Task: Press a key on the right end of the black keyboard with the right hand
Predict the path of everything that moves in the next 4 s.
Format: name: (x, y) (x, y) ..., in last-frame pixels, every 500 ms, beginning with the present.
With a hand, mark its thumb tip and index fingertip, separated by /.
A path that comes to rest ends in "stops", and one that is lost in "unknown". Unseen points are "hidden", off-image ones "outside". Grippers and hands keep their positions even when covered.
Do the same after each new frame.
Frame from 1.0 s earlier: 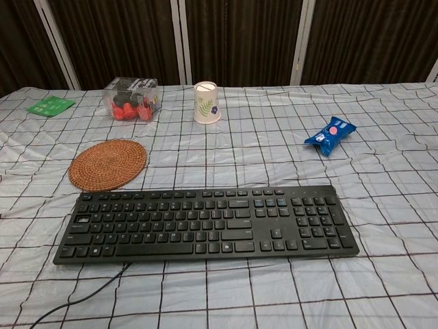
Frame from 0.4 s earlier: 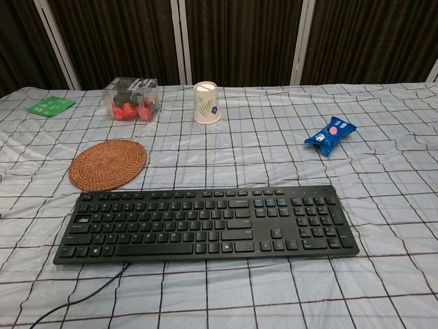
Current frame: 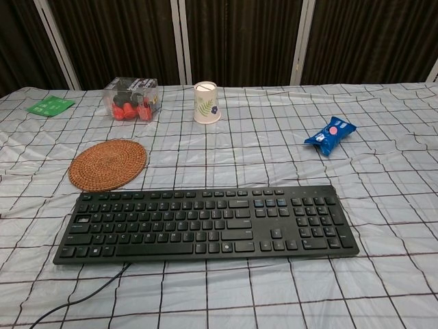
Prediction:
right robot hand: outside outside outside (401, 211)/(363, 180) (351, 219)/(323, 191) (344, 222)/(319, 195) (339, 226)/(316, 200) (336, 228)/(315, 200) (333, 208)/(310, 180)

